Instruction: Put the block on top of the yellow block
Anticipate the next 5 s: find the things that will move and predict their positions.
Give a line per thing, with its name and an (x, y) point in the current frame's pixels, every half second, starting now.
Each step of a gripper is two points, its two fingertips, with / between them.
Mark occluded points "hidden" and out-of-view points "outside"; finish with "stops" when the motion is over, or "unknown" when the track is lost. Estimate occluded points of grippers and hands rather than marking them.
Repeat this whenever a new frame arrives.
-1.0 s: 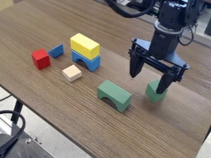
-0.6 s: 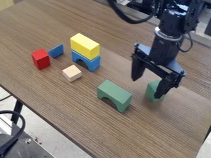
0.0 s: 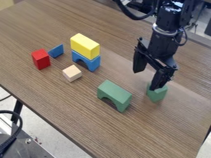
green cube: (156, 91) (156, 91) (156, 91) (156, 91) (153, 92) (155, 66) (135, 55) (124, 50) (121, 46) (112, 37) (107, 38)
black robot gripper: (136, 72)/(152, 90) (140, 73)/(158, 90) (150, 78)/(167, 95) (151, 82)/(166, 96) (149, 84)/(162, 97) (150, 59)/(164, 72) (129, 49)/(145, 60) (116, 45)/(135, 54) (113, 41)/(132, 49) (104, 33)/(123, 39) (99, 34)/(118, 40)

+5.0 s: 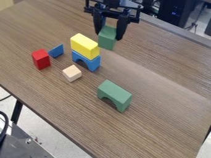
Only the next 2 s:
green cube: (107, 38) (101, 34) (90, 31) (88, 33) (87, 35)
black robot gripper: (99, 34)/(118, 40) (91, 32)/(111, 34) (80, 30)/(100, 31) (77, 33)/(97, 33) (75, 36)/(97, 35)

